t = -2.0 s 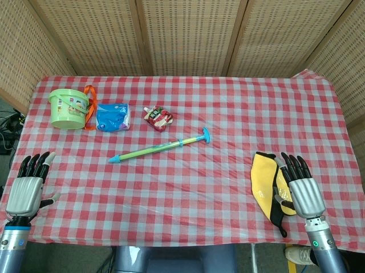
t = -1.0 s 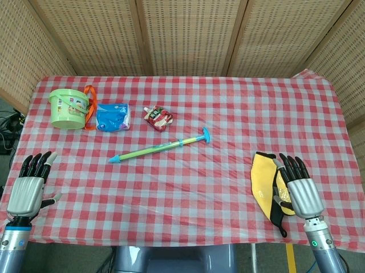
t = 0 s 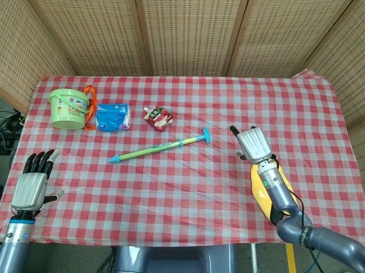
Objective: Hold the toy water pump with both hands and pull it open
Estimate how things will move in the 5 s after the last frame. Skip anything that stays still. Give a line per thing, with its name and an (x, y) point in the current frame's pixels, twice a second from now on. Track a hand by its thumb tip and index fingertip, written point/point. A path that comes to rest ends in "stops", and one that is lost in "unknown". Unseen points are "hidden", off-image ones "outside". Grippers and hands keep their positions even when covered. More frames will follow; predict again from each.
green and blue toy water pump: (160, 148) (160, 148) (160, 148) (160, 148) (160, 148) (160, 149) (161, 151) (165, 154) (172, 155) (187, 159) (187, 158)
left robot hand: (63, 192)/(59, 150) (64, 191)/(60, 149) (64, 190)/(59, 149) (63, 189)/(58, 149) (63, 189)/(58, 149) (63, 189)/(58, 149) (64, 190)/(59, 149) (65, 190)/(60, 149) (68, 192)/(64, 150) (74, 193)/(71, 152) (84, 185)/(81, 147)
right robot hand: (238, 154)/(230, 129) (217, 148)/(208, 126) (206, 150)/(198, 131) (202, 148)/(194, 131) (200, 148)/(193, 131) (200, 148)/(194, 134) (201, 149)/(196, 137) (205, 149)/(200, 138) (213, 150)/(208, 138) (228, 155)/(223, 141) (228, 155)/(224, 141)

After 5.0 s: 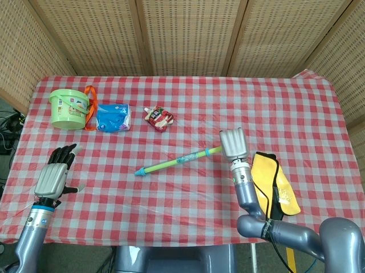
green and blue toy water pump: (187, 158) (182, 157) (180, 153) (182, 151) (184, 151) (186, 151) (186, 152) (189, 150) (192, 148) (195, 145) (201, 145)
left robot hand: (84, 185)/(81, 147) (100, 178)/(99, 147) (118, 172)/(117, 149) (133, 171)/(132, 152) (139, 166)/(138, 152) (143, 167)/(143, 152) (145, 168)/(146, 154) (146, 165)/(146, 151) (141, 164)/(139, 151) (130, 164)/(129, 152) (127, 164)/(126, 151)
right robot hand: (228, 155)/(224, 141) (222, 154)/(218, 140) (220, 152)/(216, 138) (224, 150)/(220, 137) (225, 150)/(222, 137) (227, 151)/(224, 138) (228, 152)/(225, 139) (232, 151)/(228, 138) (243, 148)/(240, 134) (261, 143)/(258, 129) (276, 141)/(274, 127)

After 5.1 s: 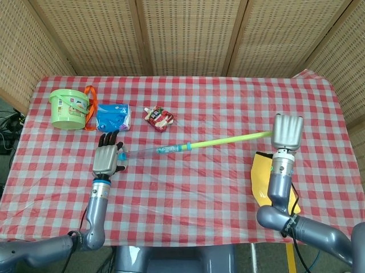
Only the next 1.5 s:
green and blue toy water pump: (202, 144) (207, 145) (209, 149) (208, 154)
left robot hand: (127, 164)/(126, 151) (124, 165)/(124, 146) (121, 169)/(121, 136) (118, 172)/(117, 134)
right robot hand: (278, 140)/(277, 126) (285, 142)/(285, 127) (289, 142)/(293, 119) (293, 139)/(301, 108)

